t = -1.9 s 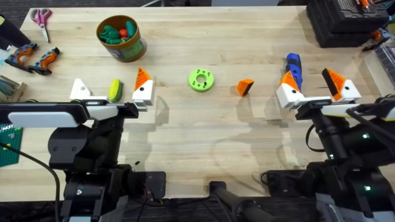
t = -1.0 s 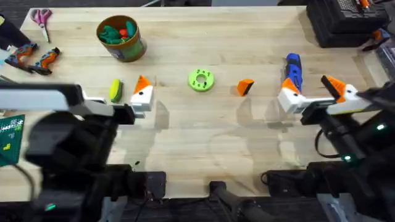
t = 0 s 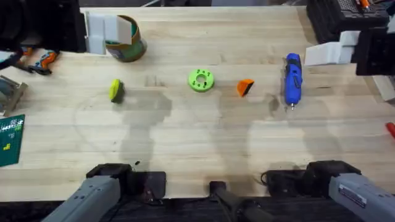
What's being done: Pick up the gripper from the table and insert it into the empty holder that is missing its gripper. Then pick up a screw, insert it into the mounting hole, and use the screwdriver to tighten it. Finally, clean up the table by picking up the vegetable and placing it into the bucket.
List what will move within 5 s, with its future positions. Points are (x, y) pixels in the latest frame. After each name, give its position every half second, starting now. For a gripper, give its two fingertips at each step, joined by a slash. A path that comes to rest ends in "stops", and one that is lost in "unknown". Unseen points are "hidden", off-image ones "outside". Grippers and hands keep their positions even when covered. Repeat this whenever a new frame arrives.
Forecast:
left gripper: (120, 38)/(130, 44) (115, 47)/(128, 55) (119, 61)/(130, 74) (121, 71)/(133, 87) (122, 73)/(134, 90) (123, 75)/(136, 93) (125, 57)/(138, 67) (131, 36)/(147, 30) (115, 30)/(149, 24) (117, 64)/(175, 80) (120, 73)/(176, 87)

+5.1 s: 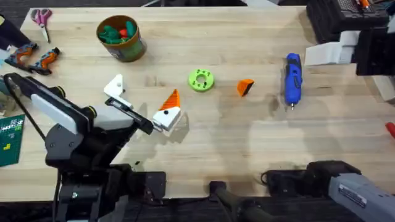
orange gripper finger: (245, 87) (245, 87) (245, 87) (245, 87) (245, 87) (245, 87) (236, 87) (228, 86) (202, 73) (188, 93) (172, 97)
left gripper: (120, 75)/(176, 89) (122, 75)/(178, 90) (124, 75)/(179, 91) (126, 75)/(181, 93) (129, 75)/(183, 94) (131, 75)/(185, 96) (132, 76)/(185, 97) (133, 76)/(186, 98) (144, 80)/(193, 109) (152, 83)/(197, 119) (153, 84)/(197, 120)
right gripper: (298, 64)/(304, 59) (298, 64)/(304, 58) (298, 64)/(304, 58) (287, 69)/(292, 61) (258, 83)/(262, 70) (229, 97)/(232, 79) (227, 94)/(229, 83) (224, 90)/(226, 87) (202, 74)/(206, 75) (191, 91)/(194, 94) (175, 97)/(178, 99)

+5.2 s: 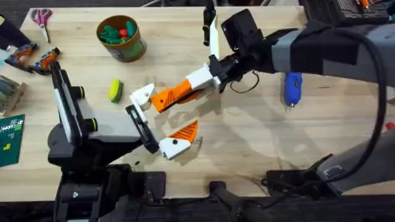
orange gripper finger: (166, 99) (163, 97) (160, 95) (154, 95) (154, 95) (155, 95) (158, 96) stops
left gripper: (153, 84)/(197, 120) (151, 83)/(196, 117) (148, 82)/(194, 115) (147, 81)/(194, 114) (147, 82)/(194, 114) (152, 84)/(195, 115) (165, 88)/(197, 119) (177, 92)/(200, 124) stops
right gripper: (169, 99)/(172, 101) (165, 96)/(168, 98) (161, 93)/(164, 95) (153, 92)/(157, 95) (150, 91)/(156, 95) (151, 87)/(158, 94) (156, 77)/(165, 89) (161, 68)/(171, 84) (188, 52)/(199, 66) (206, 59)/(225, 61) (200, 90)/(210, 70)

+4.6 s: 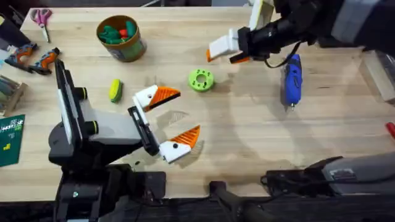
right gripper: (209, 61)/(230, 61) (197, 97)/(205, 73) (197, 98)/(204, 73) (197, 99)/(204, 73) (198, 98)/(204, 73) (199, 97)/(205, 73) (201, 92)/(205, 78) (203, 88)/(205, 83) (203, 85)/(204, 82) (201, 77)/(202, 74) (199, 79)/(205, 68)

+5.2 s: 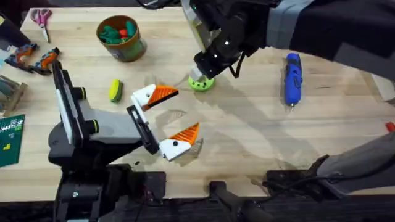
small black screw: (206, 84) hidden hidden hidden hidden hidden (206, 83) (206, 59) hidden hidden hidden
right gripper: (199, 83)/(207, 68) (199, 91)/(206, 73) (199, 94)/(206, 76) (199, 95)/(206, 76) (200, 92)/(206, 78) (203, 87)/(205, 84) (204, 80)/(206, 78) (205, 57)/(208, 55) (203, 51)/(206, 49) (200, 57)/(202, 55) (196, 62)/(199, 60)

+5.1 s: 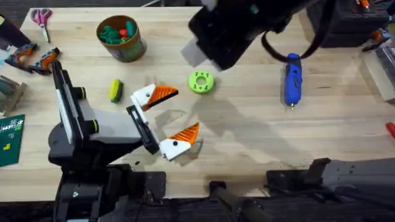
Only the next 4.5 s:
right gripper: (195, 63)/(198, 61) (166, 81)/(169, 79) (146, 93)/(148, 91) (141, 95)/(143, 93) (142, 95)/(145, 92) (144, 95)/(146, 93) (144, 96)/(146, 93) (143, 96)/(146, 93) (142, 97)/(145, 95) (142, 99)/(144, 96)

